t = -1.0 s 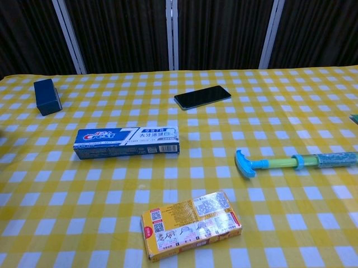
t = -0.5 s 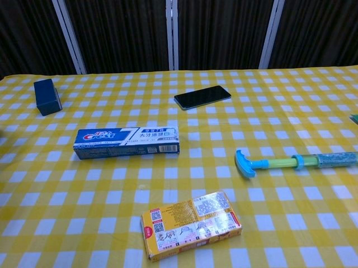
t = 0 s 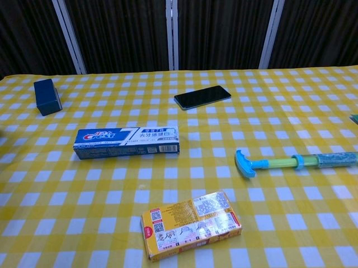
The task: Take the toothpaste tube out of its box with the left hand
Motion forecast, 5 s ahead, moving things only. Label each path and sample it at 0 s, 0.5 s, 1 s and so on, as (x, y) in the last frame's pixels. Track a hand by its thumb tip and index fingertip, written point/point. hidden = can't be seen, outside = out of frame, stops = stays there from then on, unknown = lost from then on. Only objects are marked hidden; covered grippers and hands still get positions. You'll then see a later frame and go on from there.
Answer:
blue and white Crest toothpaste box: (127, 142) (127, 142) (127, 142) (127, 142) (127, 142) (130, 134) (116, 104) (83, 59) (64, 28) (67, 13) (87, 65)
blue and white toothpaste tube: hidden hidden hidden hidden hidden hidden hidden hidden (157, 85) (158, 95) (152, 95)
left robot hand: outside outside (46, 128)/(71, 76) (83, 151)/(103, 112) (94, 157)/(110, 124) (103, 147)/(115, 120) (90, 114)/(102, 88) (49, 62)/(69, 37) (24, 16)/(48, 0) outside (50, 70)/(73, 44)

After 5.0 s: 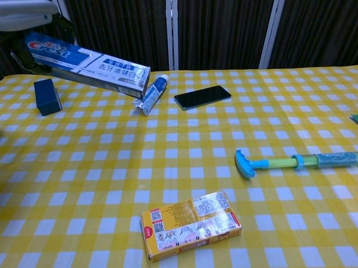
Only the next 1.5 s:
blue and white Crest toothpaste box: (87, 65) (111, 131) stops
left robot hand: (50, 70)/(73, 44) (71, 111)/(101, 59) (38, 112)/(63, 46) outside

